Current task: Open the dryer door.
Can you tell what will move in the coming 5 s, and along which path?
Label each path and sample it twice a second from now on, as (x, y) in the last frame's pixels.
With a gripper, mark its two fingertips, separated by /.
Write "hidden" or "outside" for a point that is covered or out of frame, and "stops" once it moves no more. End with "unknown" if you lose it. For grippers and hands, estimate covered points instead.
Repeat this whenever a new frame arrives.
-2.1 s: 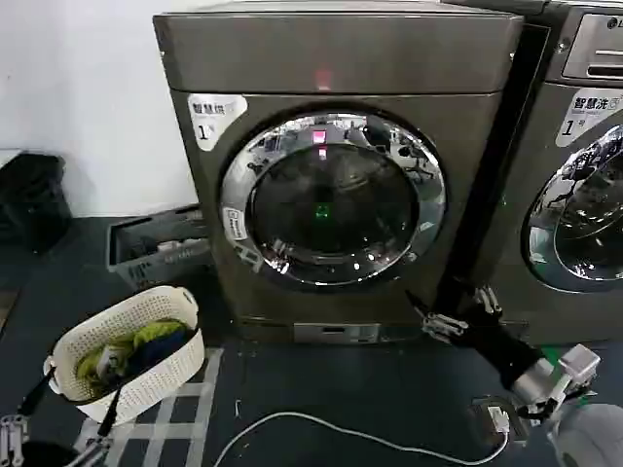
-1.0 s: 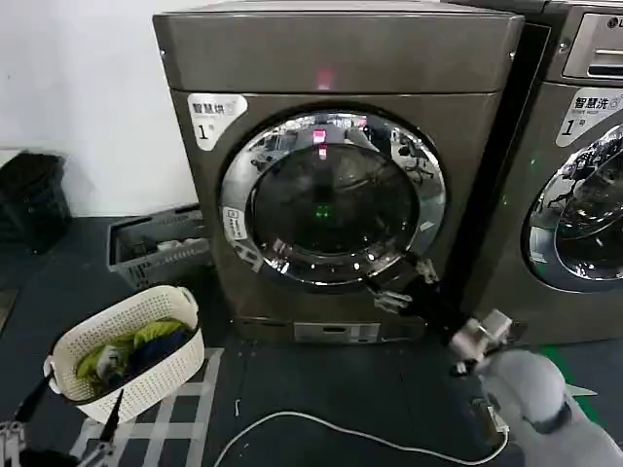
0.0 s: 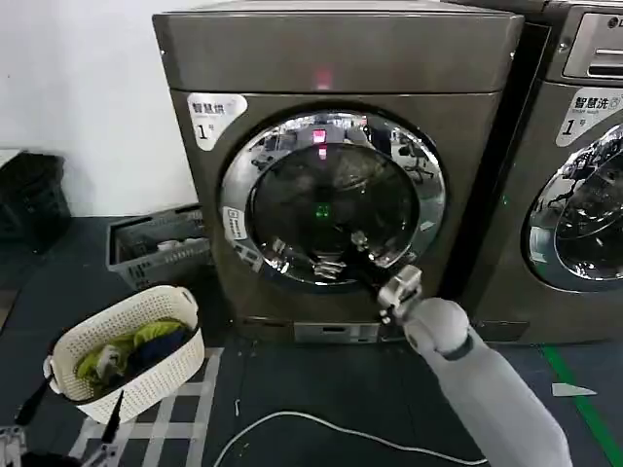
round chrome-rimmed dryer door: (333, 198) (333, 198) (333, 198) (333, 198) (333, 198) (328, 198) (327, 213) (328, 231) (343, 254) (369, 280) (381, 284)
left gripper: (52, 375)/(123, 391) (52, 375)/(124, 391) (51, 376)/(124, 392) (51, 377)/(123, 394) (45, 378)/(118, 394) (41, 377)/(115, 394) (41, 373)/(113, 391) (42, 369)/(111, 387) (66, 343)/(129, 369) (105, 303)/(161, 342) (160, 274)/(210, 306)
right gripper: (302, 250)/(336, 225) (275, 246)/(310, 216) (256, 243)/(292, 213) (240, 242)/(277, 212) (227, 240)/(260, 212) (211, 246)/(246, 215) (221, 283)/(244, 240) (238, 328)/(245, 270) (277, 379)/(277, 300) (331, 435)/(329, 329) (350, 426)/(357, 330)

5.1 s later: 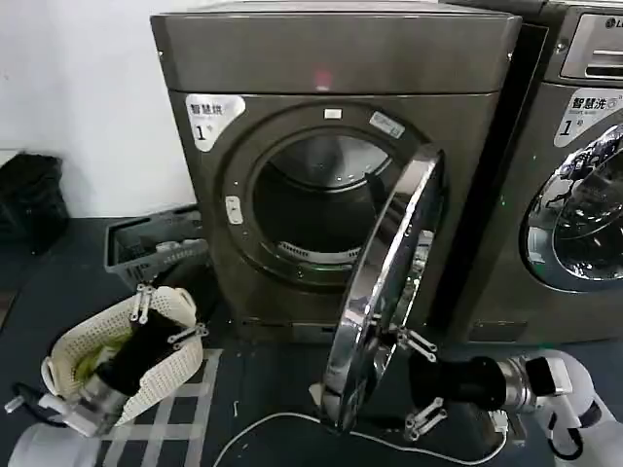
round chrome-rimmed dryer door: (384, 285) (385, 285) (388, 287) (391, 288) (426, 298) (482, 310) (527, 307) (544, 288) (554, 278) stops
left gripper: (171, 269)/(220, 299) (183, 266)/(230, 297) (235, 268)/(276, 304) (287, 270)/(321, 312) (343, 274)/(375, 322) (405, 281)/(436, 336) (478, 298)/(507, 359) (550, 313)/(565, 376) (544, 311)/(559, 373) (541, 306)/(559, 368) (538, 302)/(559, 363)
right gripper: (354, 424)/(362, 331) (364, 410)/(370, 325) (435, 395)/(456, 327) (505, 380)/(542, 328) outside outside outside outside outside outside outside

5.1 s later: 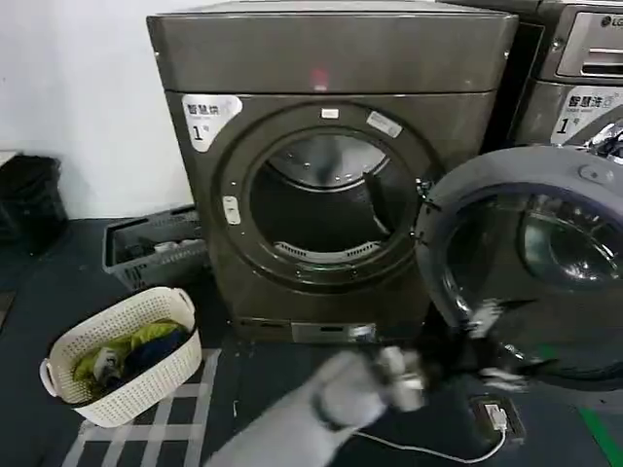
left gripper: (537, 301)/(559, 362) (368, 299)/(392, 351) (242, 310)/(279, 343) (166, 343)/(207, 359) (126, 374)/(163, 380) (124, 362)/(165, 363) (122, 357)/(164, 357) (116, 365)/(159, 352) (111, 363)/(151, 340) (113, 328)/(147, 317) (125, 259)/(153, 280)

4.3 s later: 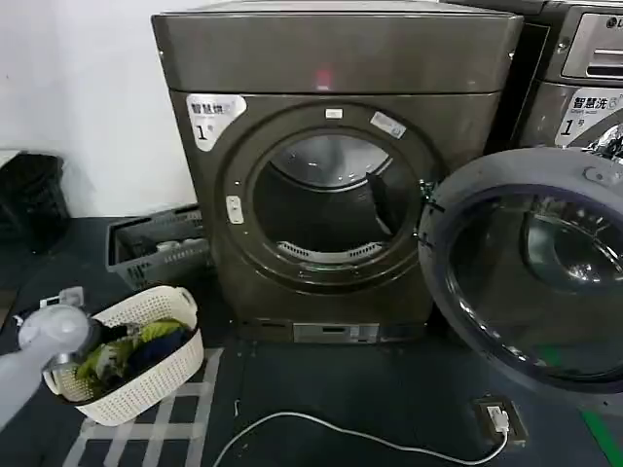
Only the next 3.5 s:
left gripper: (109, 356)/(145, 332) (120, 287)/(150, 295) (131, 218)/(156, 258) (176, 251)/(164, 282) (139, 302)/(114, 318) (140, 329)/(107, 342) (156, 332)/(117, 348) (162, 330)/(123, 347)

